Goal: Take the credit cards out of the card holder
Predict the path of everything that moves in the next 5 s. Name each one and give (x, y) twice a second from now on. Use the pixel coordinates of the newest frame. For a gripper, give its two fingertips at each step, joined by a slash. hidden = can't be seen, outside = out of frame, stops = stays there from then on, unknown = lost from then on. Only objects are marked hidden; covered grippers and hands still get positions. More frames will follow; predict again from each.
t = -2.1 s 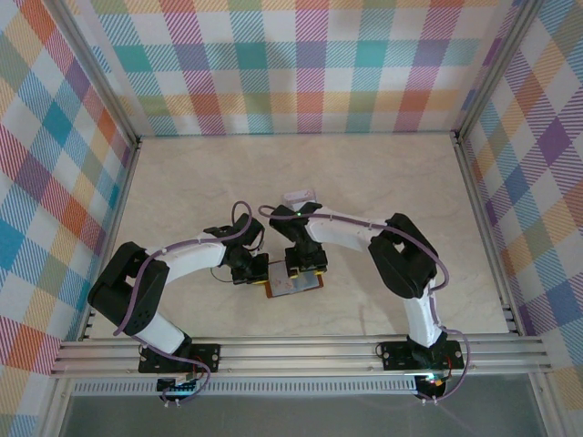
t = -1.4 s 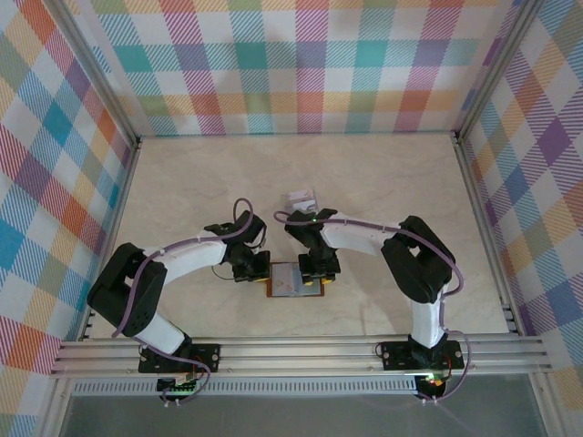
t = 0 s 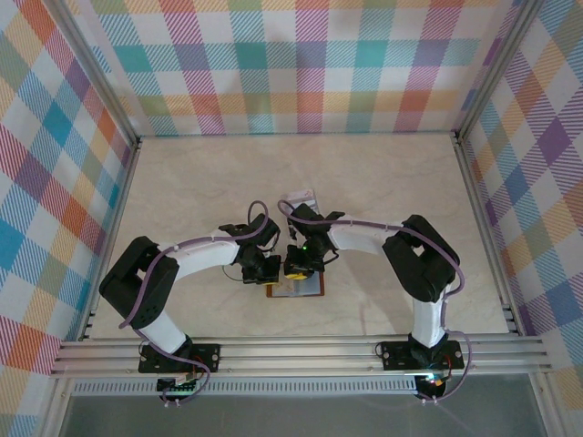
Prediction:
pale pink credit card: (283, 280) (284, 279) (289, 278) (290, 278) (291, 278) (290, 278) (290, 277) (292, 277) (297, 277) (303, 274) (309, 268)
robot's left gripper: (274, 282)/(274, 282) (274, 282)/(274, 282) (274, 281)/(274, 281) (276, 277)/(276, 276) (278, 279)/(278, 279) (279, 280)/(279, 280) (279, 279)/(279, 279) (279, 279)/(280, 279) (279, 279)/(280, 279) (276, 273)/(276, 273) (264, 270)/(264, 270)
robot's right gripper: (287, 276)/(292, 277) (285, 275)/(294, 277) (289, 274)/(298, 275) (294, 274)/(302, 276) (292, 275)/(299, 276) (294, 275)/(302, 277) (293, 277)/(299, 278) (291, 272)/(292, 273) (302, 271)/(303, 271) (304, 269)/(305, 269) (310, 260)/(310, 260)

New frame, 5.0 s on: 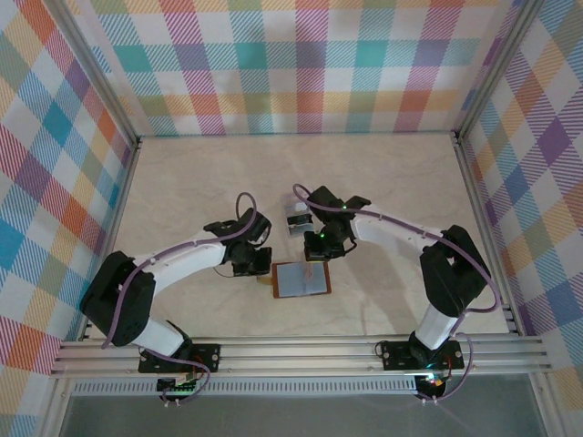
pale pink credit card: (309, 268) (306, 244) (308, 215) (302, 203) (299, 199) stops
robot's left gripper: (264, 270)/(264, 270) (253, 271)/(253, 271) (251, 269)/(252, 269) (250, 268)/(251, 268) (249, 269)/(250, 269) (248, 269)/(249, 269) (248, 269)/(249, 269) (230, 262)/(251, 258) (199, 236)/(232, 232) (174, 230)/(205, 224) (185, 219)/(215, 216)
robot's right gripper: (310, 259)/(310, 259) (308, 241)/(308, 240) (309, 211)/(309, 211) (303, 194)/(303, 194) (300, 192)/(300, 192) (302, 196)/(301, 192) (301, 194)/(299, 187) (306, 199)/(317, 175) (333, 221)/(358, 204) (370, 220)/(401, 213) (382, 208)/(412, 207)

